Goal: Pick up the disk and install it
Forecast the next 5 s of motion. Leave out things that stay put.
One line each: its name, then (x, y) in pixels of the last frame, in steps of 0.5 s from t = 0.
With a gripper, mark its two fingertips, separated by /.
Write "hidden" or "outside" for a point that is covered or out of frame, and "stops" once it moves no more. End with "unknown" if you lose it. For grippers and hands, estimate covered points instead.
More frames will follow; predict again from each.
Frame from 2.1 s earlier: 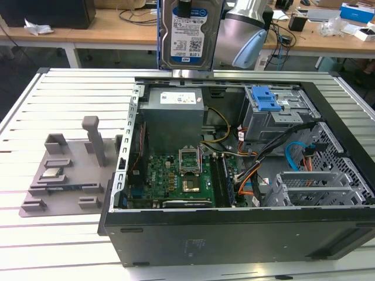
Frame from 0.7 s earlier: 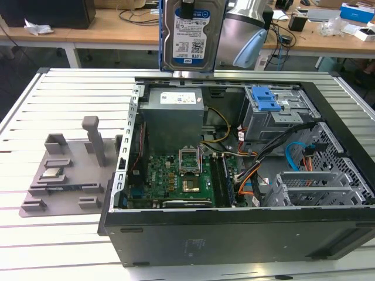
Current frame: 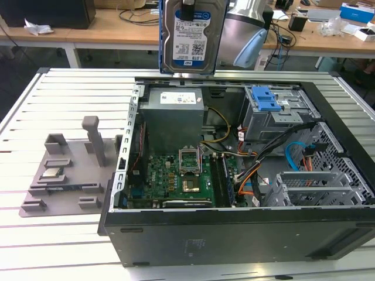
hard drive in blue caddy: (192, 35) (193, 37) (193, 40) (194, 41) (194, 43) (194, 45) (195, 48) (195, 50) (196, 53) (197, 58) (198, 62)
gripper: (189, 15)/(190, 21) (189, 18)/(190, 25) (190, 21)/(191, 28) (190, 22)/(191, 29) (191, 24)/(192, 31) (191, 26)/(192, 34) (192, 29)/(193, 36) (192, 31)/(193, 39) (193, 35)/(194, 43) (194, 39)/(195, 48) (195, 44)/(197, 54)

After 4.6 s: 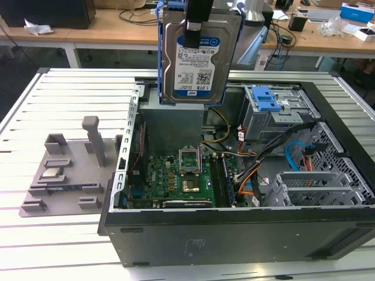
hard drive in blue caddy: (197, 59) (198, 63) (199, 68) (200, 73) (202, 84) (203, 89) (204, 95) (206, 102) (207, 108) (209, 115) (211, 121)
gripper: (194, 40)/(196, 49) (195, 45)/(197, 54) (196, 50)/(198, 60) (197, 54)/(199, 65) (200, 65)/(202, 76) (201, 69)/(203, 82) (202, 75)/(204, 88) (203, 79)/(205, 93) (204, 85)/(207, 99) (206, 93)/(209, 109) (208, 100)/(211, 116)

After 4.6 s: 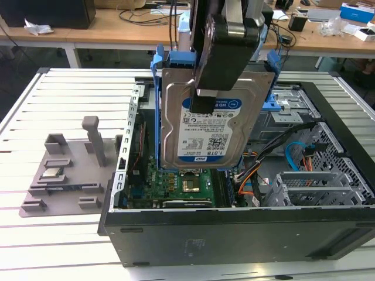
hard drive in blue caddy: (209, 117) (211, 122) (214, 127) (216, 132) (227, 132) (243, 128) (258, 125) (271, 125) (293, 124) (313, 124) (321, 125)
gripper: (206, 94)/(209, 110) (208, 102)/(211, 118) (210, 111)/(214, 129) (211, 112)/(214, 130) (222, 108)/(226, 125) (236, 106)/(241, 122) (252, 102)/(258, 118) (266, 102)/(273, 118) (289, 103)/(297, 119) (308, 102)/(317, 116) (325, 95)/(335, 108)

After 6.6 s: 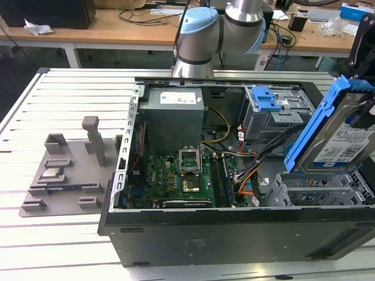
hard drive in blue caddy: (347, 129) (346, 132) (346, 136) (345, 139) (343, 142) (340, 146) (336, 151) (332, 157) (329, 161) (327, 165) (325, 167)
gripper: (346, 110)/(356, 124) (346, 118)/(356, 132) (346, 119)/(355, 132) (346, 119)/(355, 133) (343, 122)/(353, 136) (341, 126)/(350, 140) (336, 132)/(345, 146) (332, 139)/(340, 153) (329, 144)/(336, 157) (325, 149)/(332, 162) (323, 151)/(331, 164)

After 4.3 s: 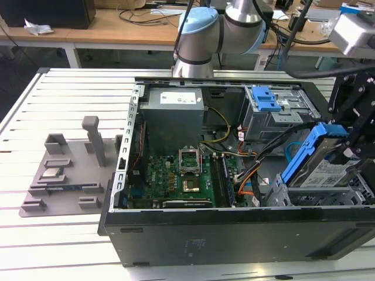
hard drive in blue caddy: (328, 164) (326, 166) (324, 168) (309, 189) (305, 196) stops
gripper: (326, 146)/(334, 160) (324, 150)/(331, 164) (323, 151)/(330, 165) (323, 150)/(331, 166) (323, 152)/(330, 164) (326, 158)/(327, 158) (326, 158)/(326, 158) (333, 152)/(333, 152) (328, 144)/(328, 144) (325, 141)/(325, 141) (324, 140)/(326, 143)

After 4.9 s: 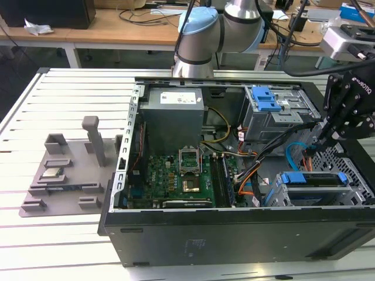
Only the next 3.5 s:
black power connector with orange wires: (319, 148) (319, 148) (319, 148) (319, 148) (318, 149) (318, 149) (319, 151) (323, 157)
gripper: (325, 141)/(326, 142) (322, 137)/(327, 146) (320, 140)/(324, 148) (318, 143)/(323, 151) (318, 143)/(323, 151) (319, 146)/(321, 149) (320, 147)/(322, 150) (326, 157)/(328, 160)

